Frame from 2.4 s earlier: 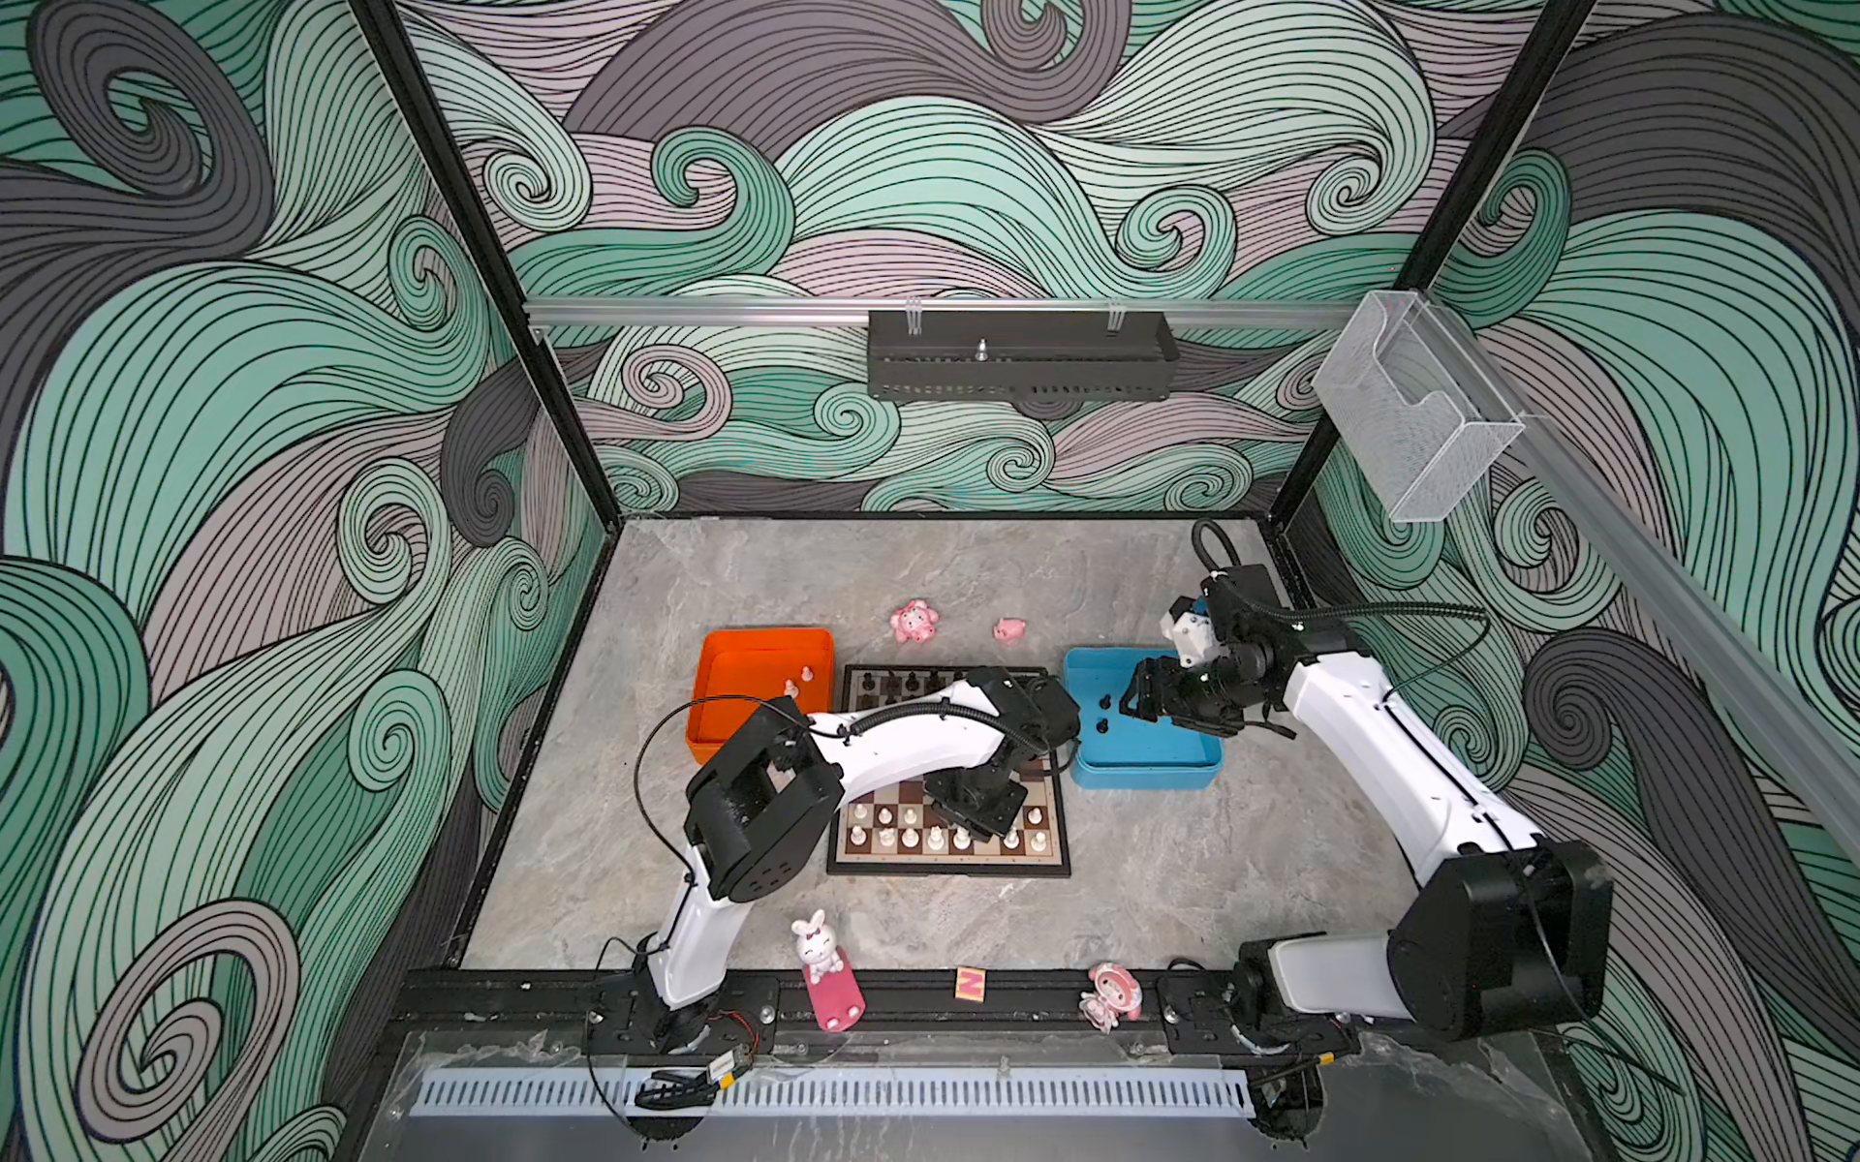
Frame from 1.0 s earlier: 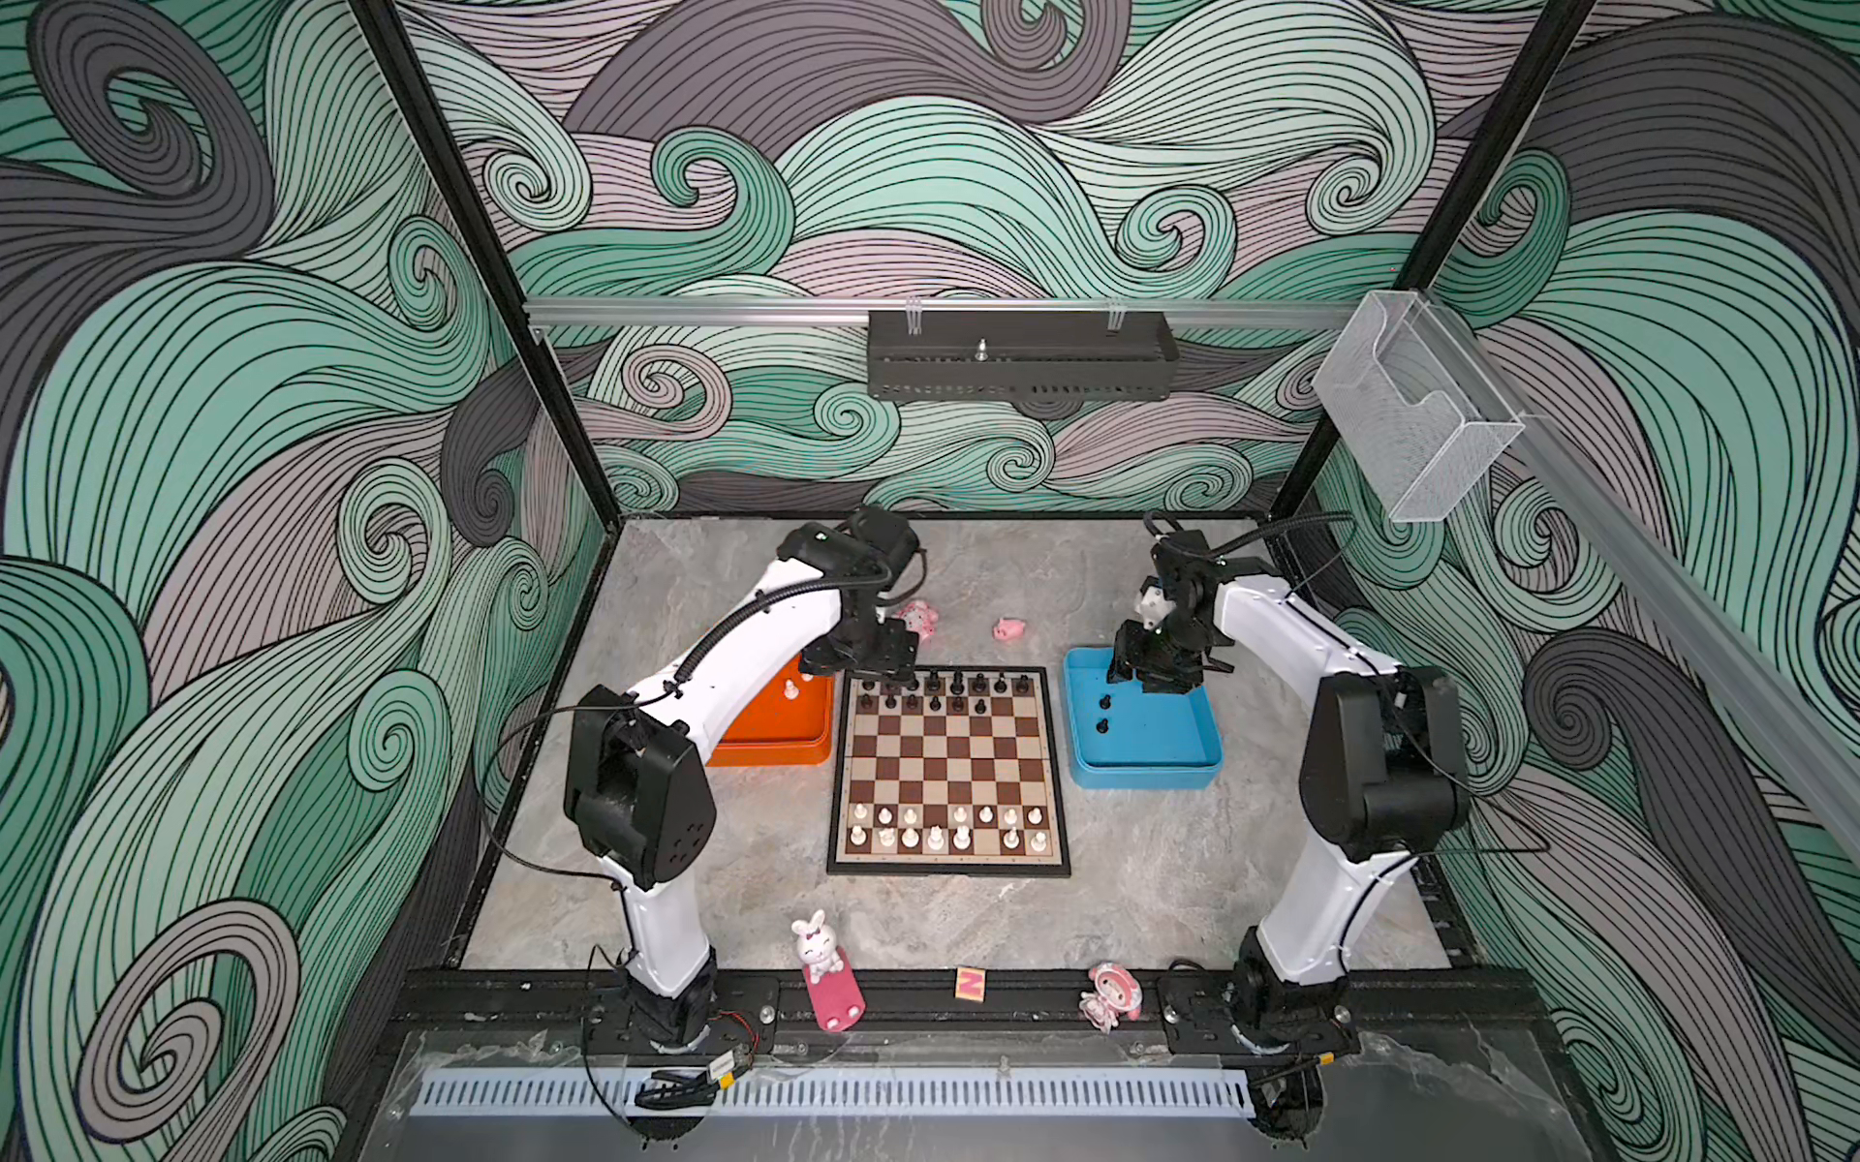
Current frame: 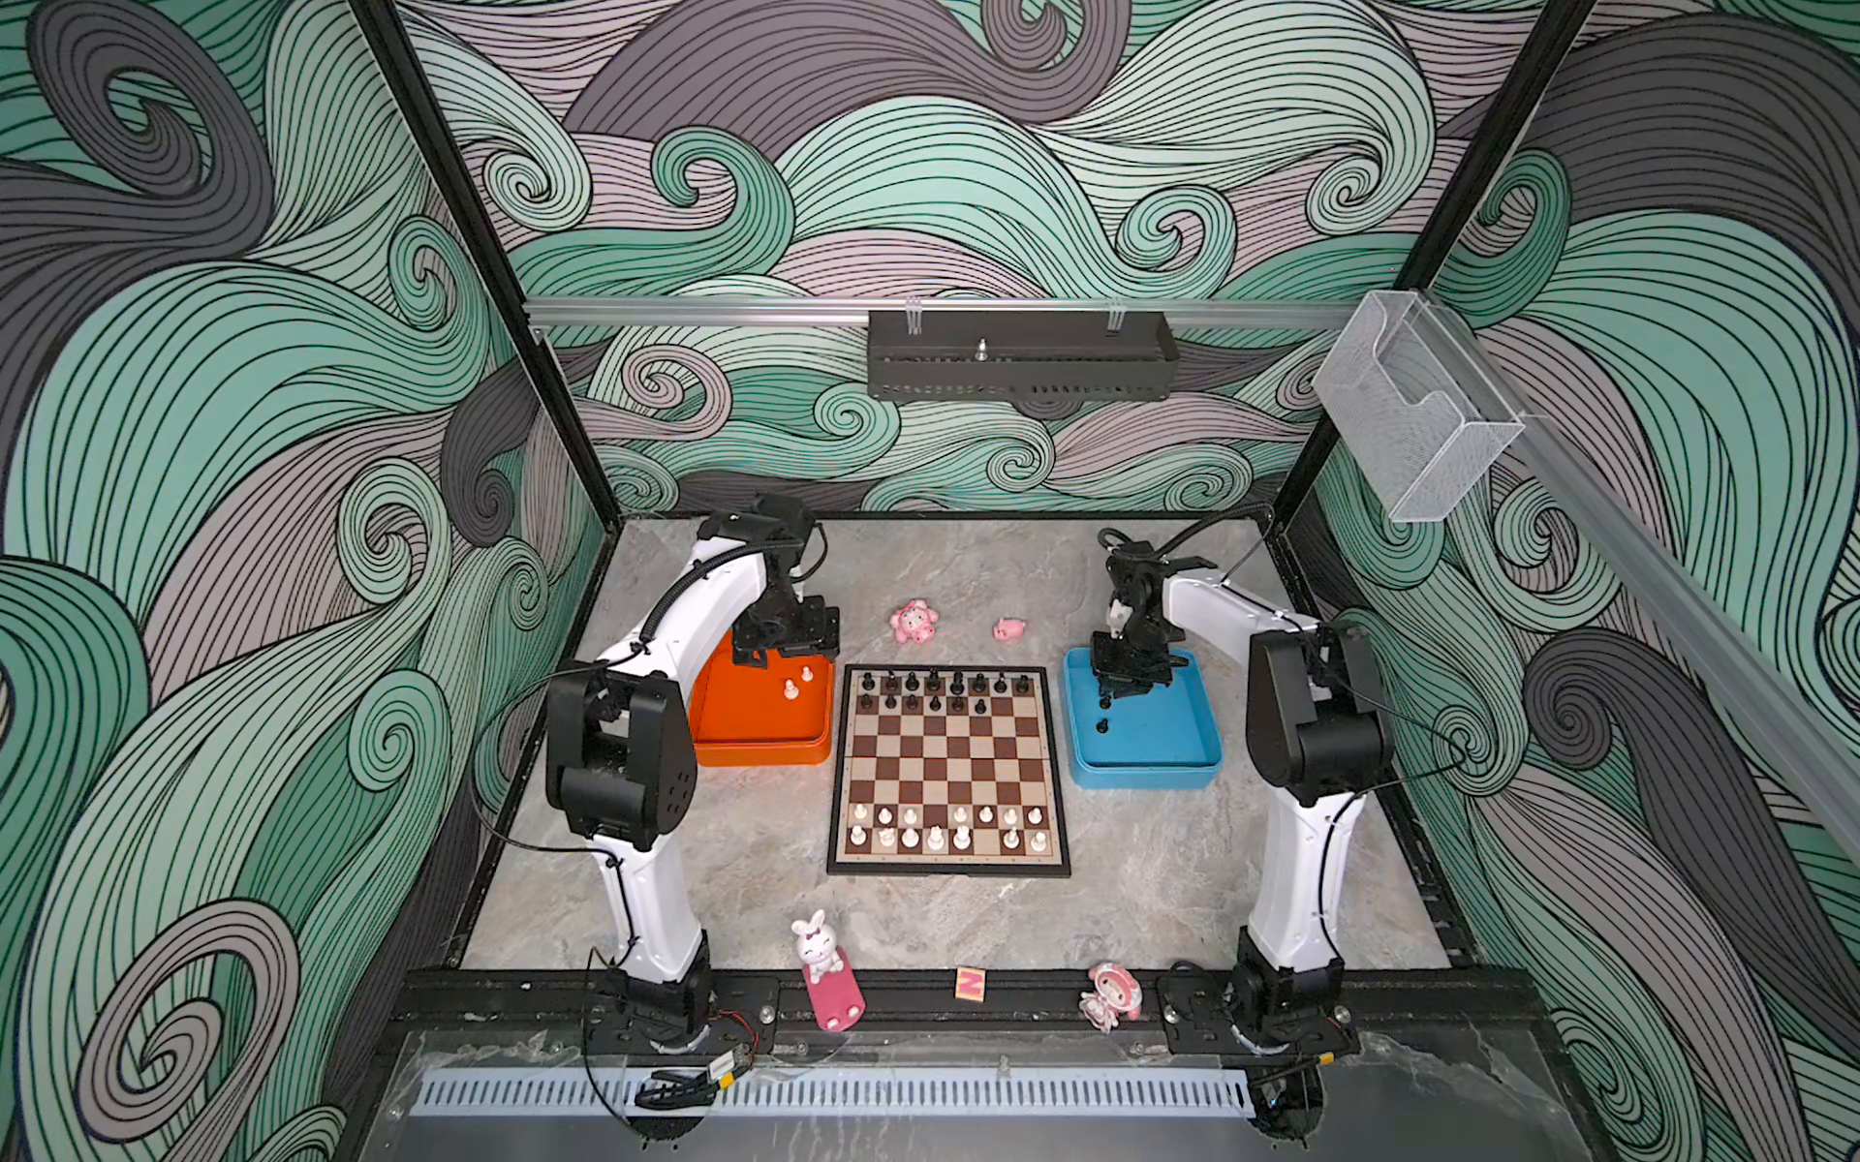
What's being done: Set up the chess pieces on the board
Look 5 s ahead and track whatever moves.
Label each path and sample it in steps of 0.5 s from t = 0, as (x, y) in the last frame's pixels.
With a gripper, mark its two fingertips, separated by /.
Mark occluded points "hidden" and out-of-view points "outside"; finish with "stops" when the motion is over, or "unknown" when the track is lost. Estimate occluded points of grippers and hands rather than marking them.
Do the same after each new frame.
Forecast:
black pawn: (1104, 700) (1104, 700) (1104, 700) (1101, 695) (1095, 686) (1089, 677) (1054, 686) (1014, 695) stops
robot's right gripper: (1102, 692)/(1115, 695) (1100, 693)/(1115, 695) (1100, 696)/(1113, 698) (1102, 699)/(1108, 700) (1086, 679)/(1092, 679) (1085, 672)/(1091, 672) (1037, 670)/(1042, 670) (1012, 698)/(1017, 698) stops

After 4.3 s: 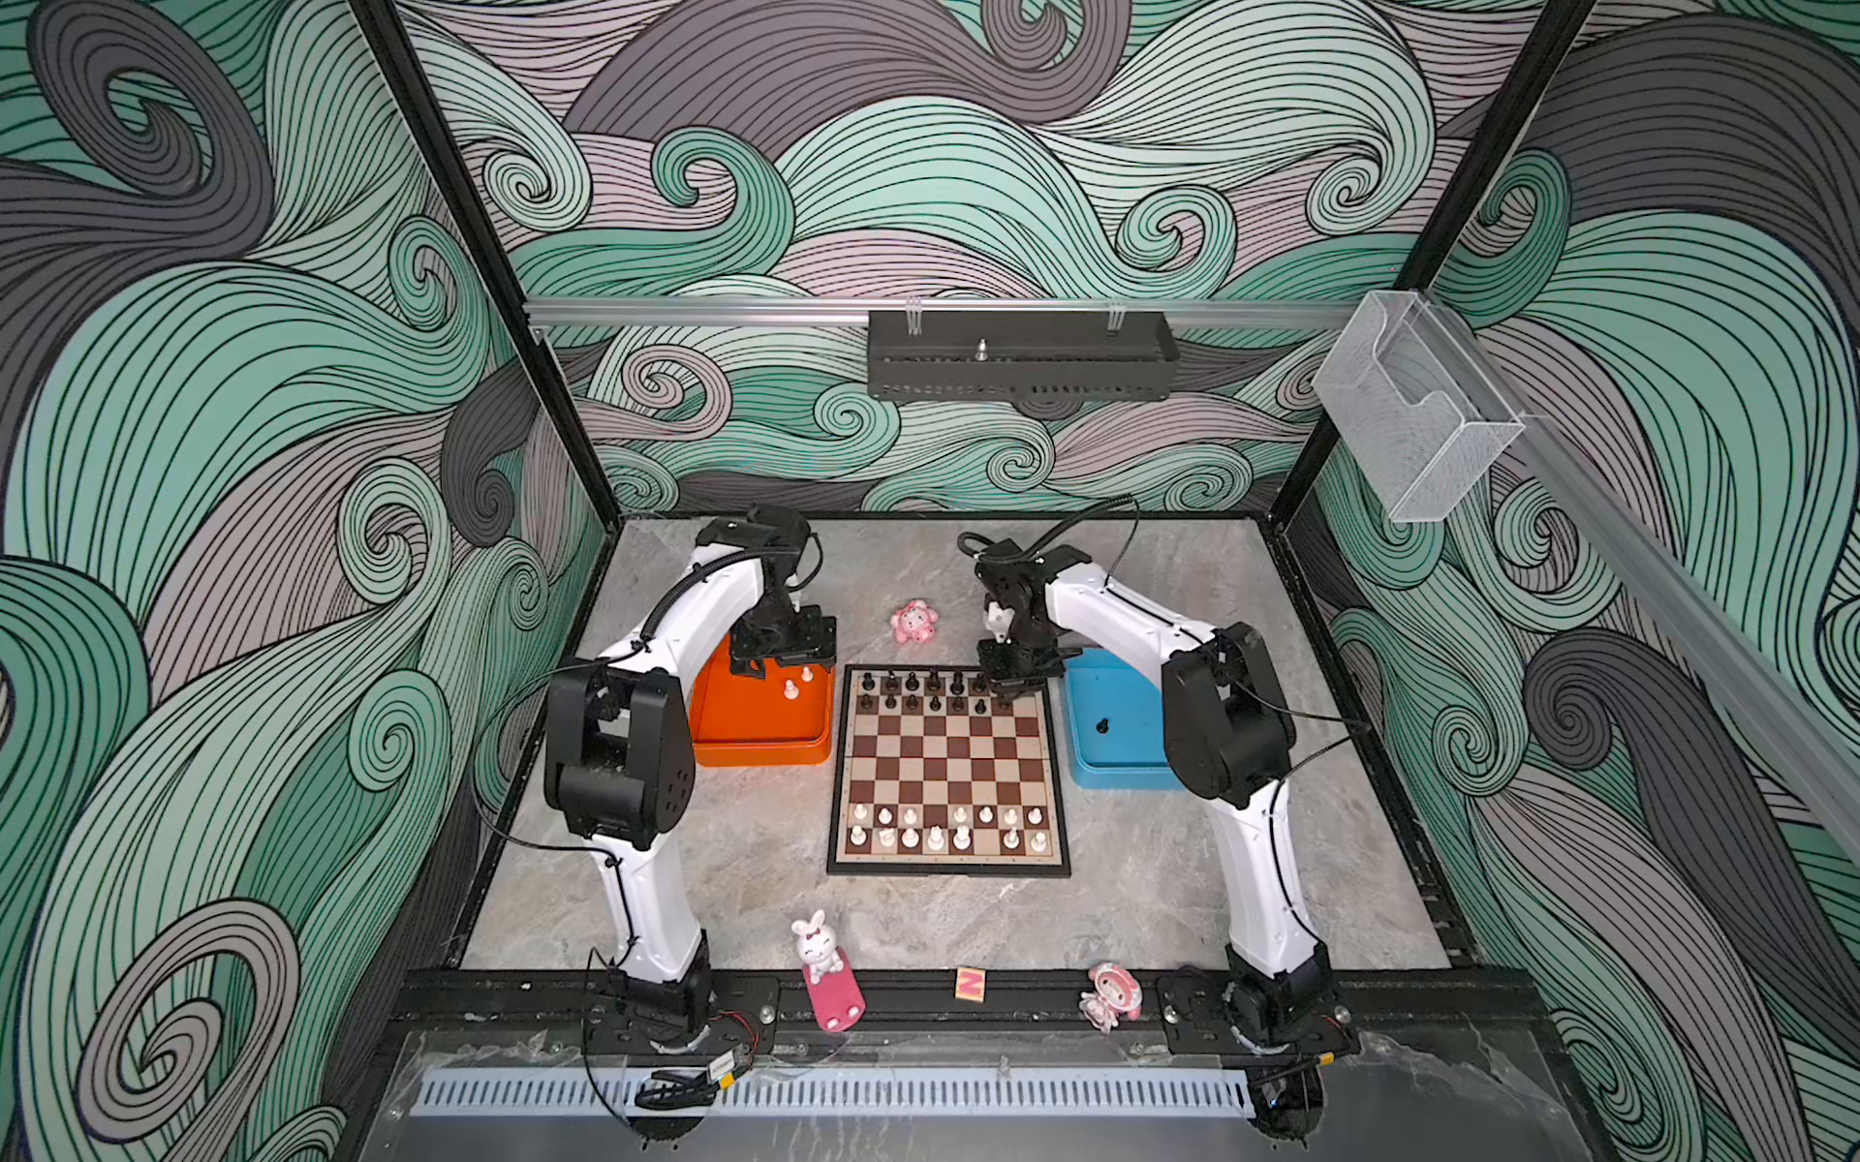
white pawn: (790, 688) (790, 688) (790, 688) (790, 688) (790, 688) (790, 688) (790, 688) (790, 688) (789, 688) (794, 688) (828, 683)
robot's left gripper: (765, 675)/(827, 668) (764, 675)/(825, 667) (764, 675)/(825, 667) (764, 675)/(826, 667) (758, 676)/(820, 669) (758, 679)/(806, 675) (768, 679)/(797, 676) (777, 683)/(795, 681) (781, 686)/(792, 685) (783, 684)/(791, 684) (829, 675)/(836, 676)
robot's right gripper: (1002, 699)/(1008, 698) (1000, 697)/(1007, 696) (998, 700)/(1009, 698) (995, 697)/(1011, 695) (990, 662)/(1030, 657) (1042, 666)/(1100, 665) (1062, 670)/(1119, 673) (1060, 669)/(1118, 672) (1061, 668)/(1118, 672) (1061, 668)/(1118, 672) (1074, 667)/(1134, 673)

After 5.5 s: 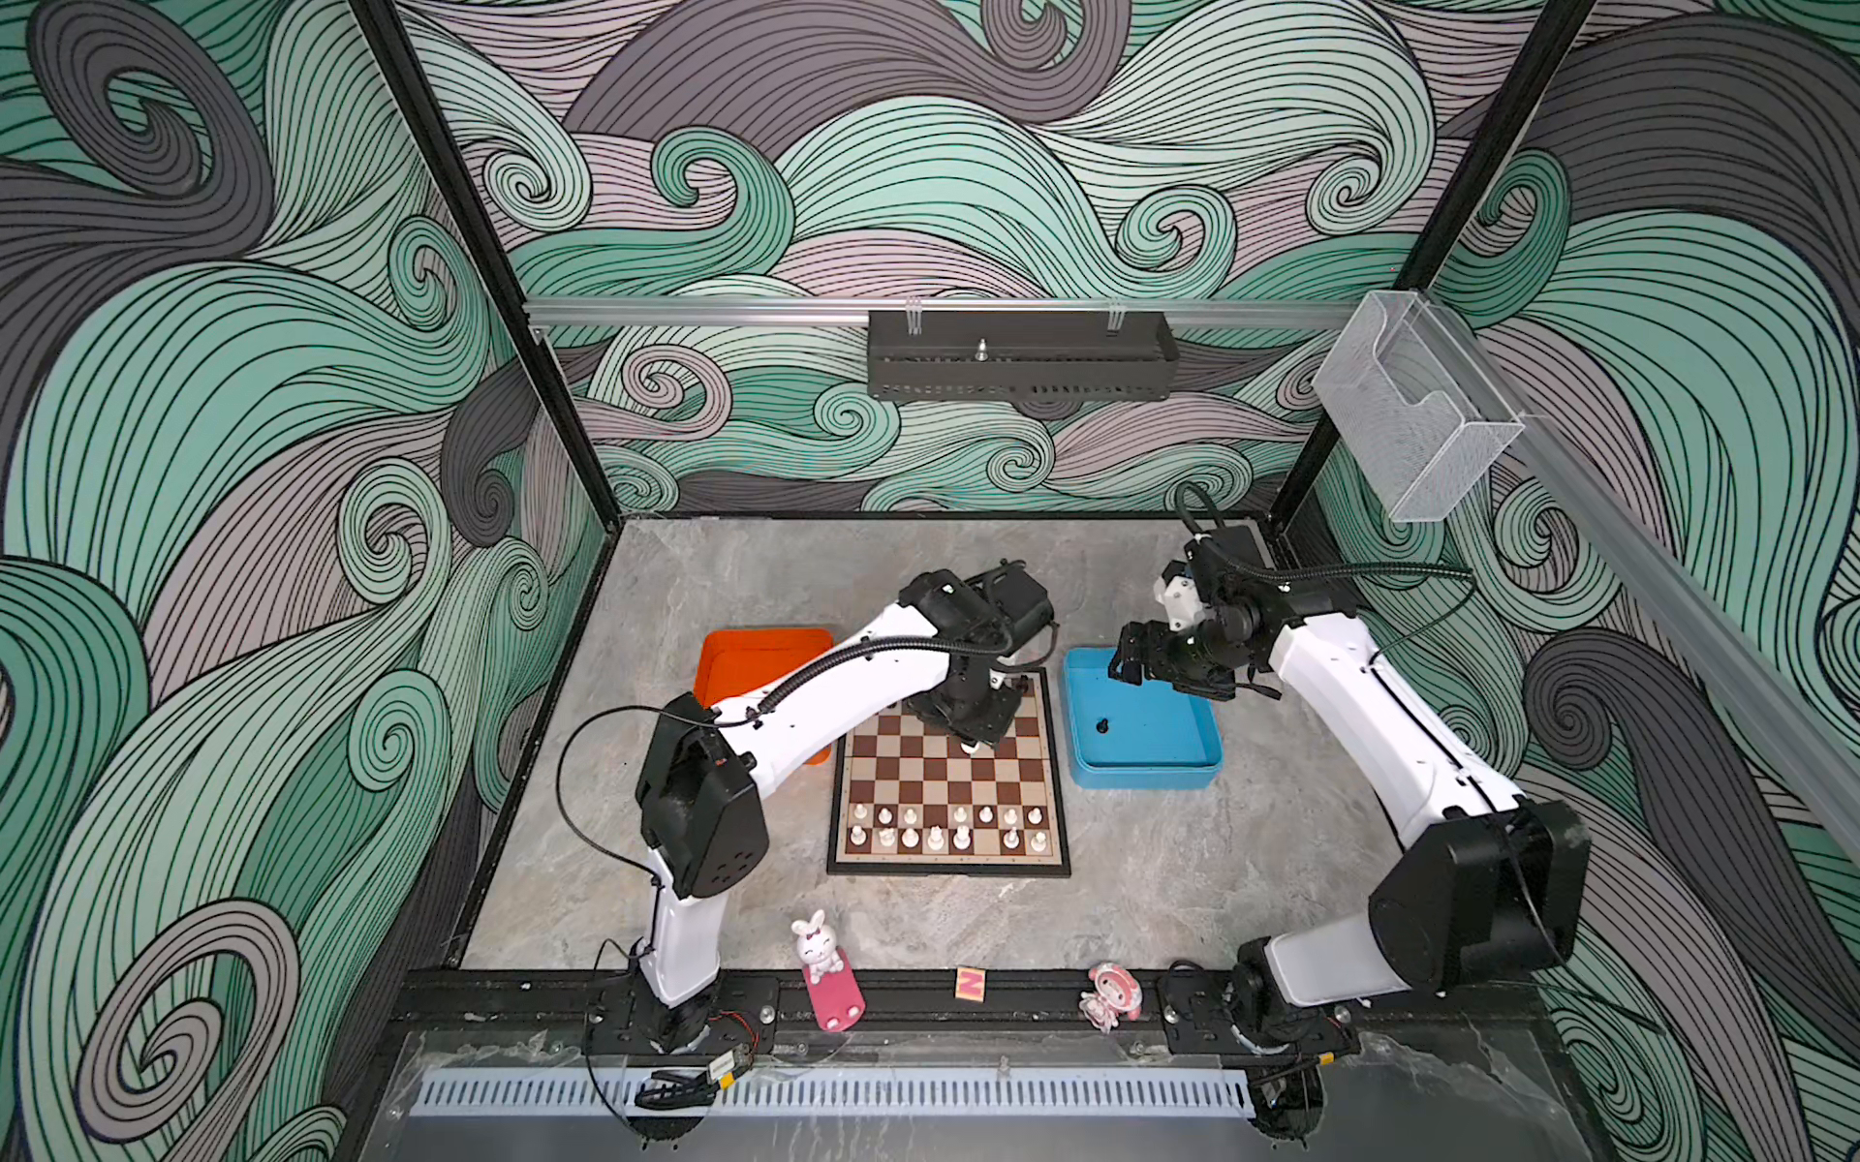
white pawn: (971, 749) (996, 791) hidden hidden hidden hidden hidden hidden hidden hidden (1011, 816)
robot's left gripper: (966, 734)/(973, 737) (996, 791)/(1002, 795) (996, 822)/(1002, 826) (992, 829)/(997, 833) (988, 827)/(994, 831) (985, 831)/(991, 835) (985, 830)/(992, 835) (986, 829)/(996, 836) (985, 827)/(999, 837) (976, 815)/(1006, 835) (966, 767)/(1013, 799)
robot's right gripper: (1111, 672)/(1172, 684) (1128, 680)/(1188, 697) (1129, 681)/(1189, 698) (1130, 681)/(1190, 698) (1130, 681)/(1190, 698) (1130, 681)/(1190, 698) (1130, 681)/(1190, 698) (1131, 681)/(1192, 698) (1132, 681)/(1191, 698) (1115, 701)/(1166, 713) (1097, 715)/(1142, 723)

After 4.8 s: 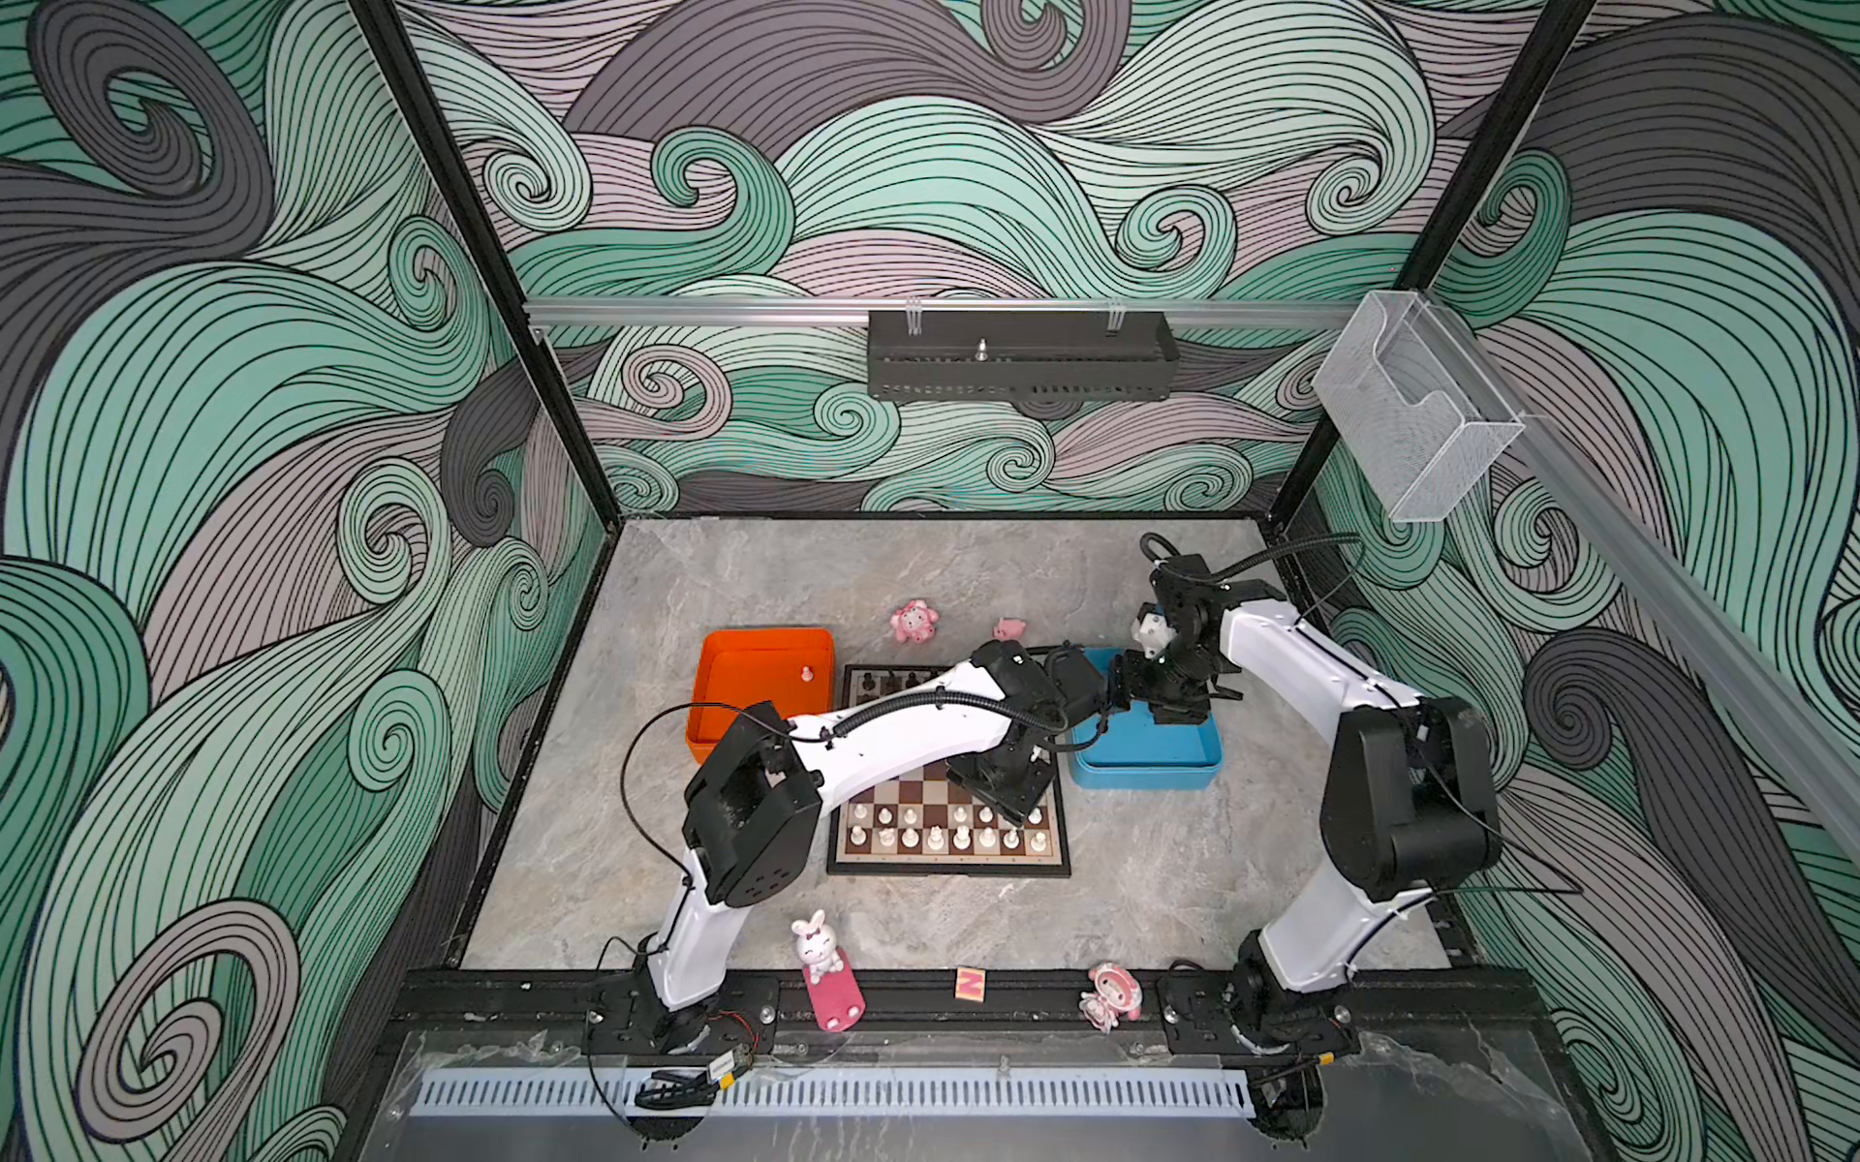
black pawn: (1101, 726) (1101, 726) (1101, 726) (1089, 717) (1059, 701) (1026, 691) stops
robot's left gripper: (975, 791)/(1012, 816) (917, 730)/(974, 757) (836, 700)/(895, 716) (831, 705)/(889, 719) (810, 700)/(868, 708) (781, 699)/(840, 700) stops
robot's right gripper: (1104, 710)/(1153, 720) (1092, 711)/(1125, 715) (1098, 722)/(1115, 724) (1100, 721)/(1106, 722) (1080, 676)/(1085, 676) (1028, 693)/(1033, 692) stops

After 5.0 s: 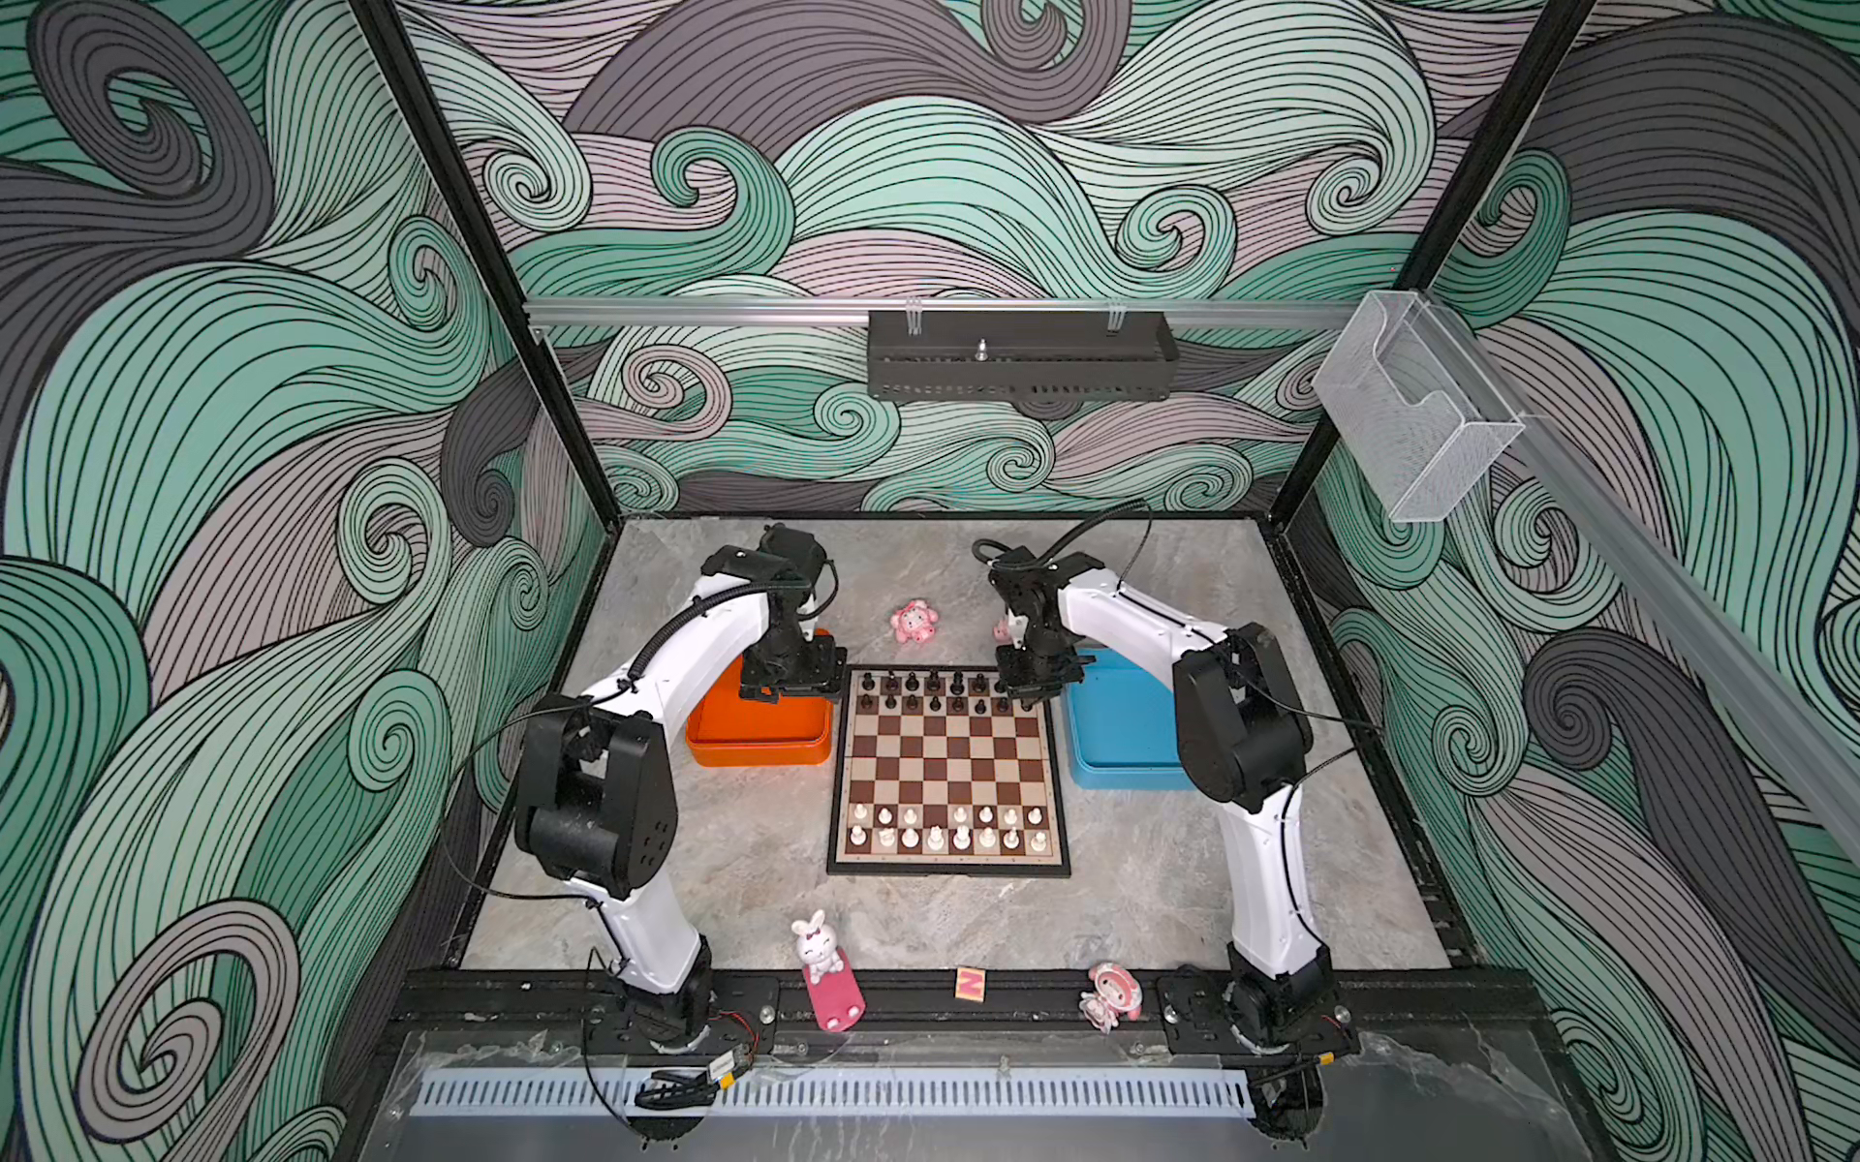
white pawn: hidden hidden hidden (805, 674) (805, 674) (805, 674) (803, 674) (801, 674) (799, 674) (799, 662) (866, 721)
robot's left gripper: (778, 700)/(837, 698) (779, 700)/(837, 698) (779, 700)/(837, 698) (775, 667)/(833, 663) (765, 666)/(816, 660) (778, 663)/(812, 659) (786, 672)/(809, 669) (796, 671)/(805, 670) (797, 671)/(803, 670) (794, 650)/(799, 650) (883, 729)/(889, 731)
robot's right gripper: (1025, 702)/(1030, 702) (1019, 704)/(1035, 702) (1015, 679)/(1043, 676) (1026, 655)/(1096, 656) (1073, 671)/(1141, 682) stops

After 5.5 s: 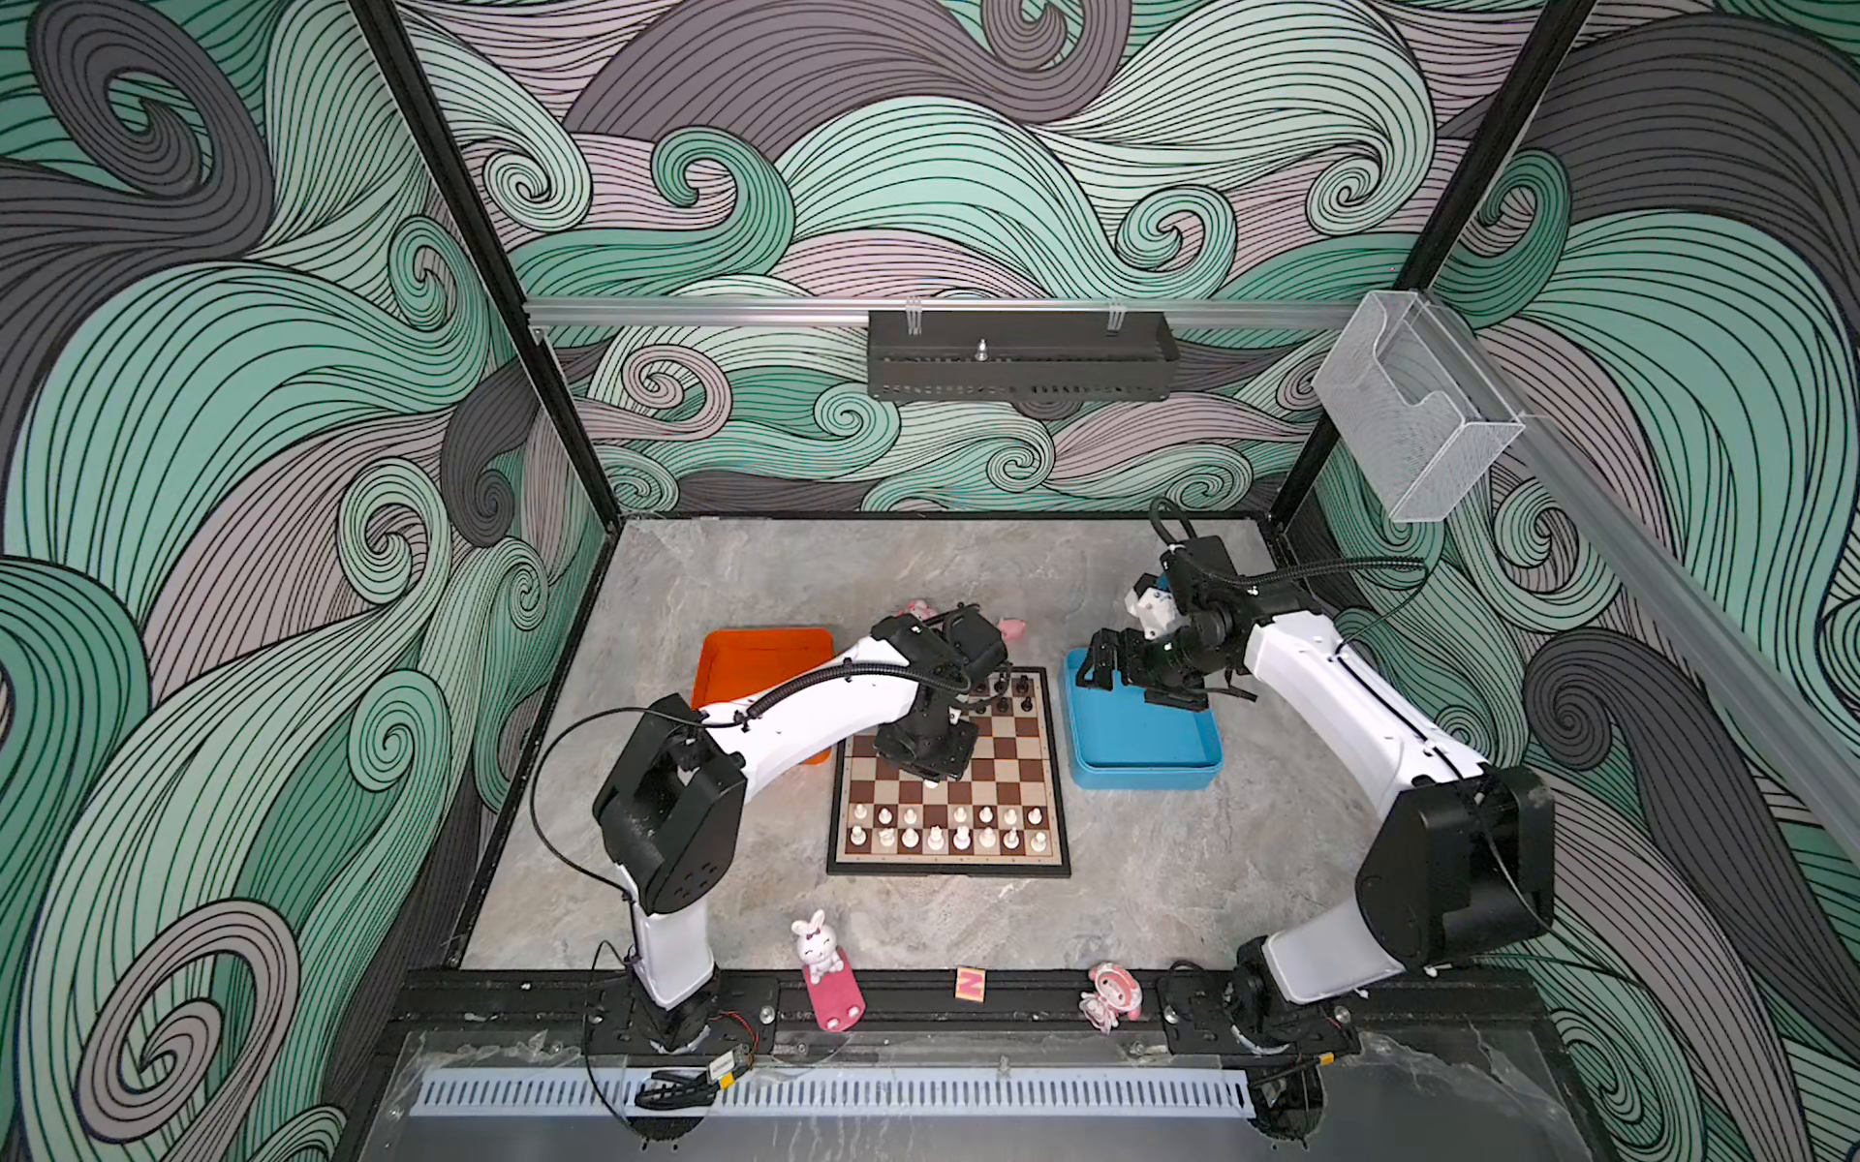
robot's left gripper: (929, 774)/(936, 776) (932, 800)/(938, 802) (935, 809)/(942, 812) (934, 811)/(943, 815) (929, 809)/(948, 817) (922, 791)/(953, 804) (905, 726)/(963, 750) (777, 657)/(849, 652) (723, 646)/(795, 631) (732, 641)/(802, 628) (698, 602)/(773, 598)
robot's right gripper: (1079, 680)/(1144, 697) (1080, 684)/(1144, 701) (1080, 684)/(1144, 700) (1080, 686)/(1145, 702) (1080, 686)/(1144, 702) (1080, 686)/(1145, 702) (1071, 696)/(1135, 710) (1029, 708)/(1093, 707) (1029, 682)/(1095, 678) (1047, 670)/(1114, 670) (1132, 616)/(1206, 623)

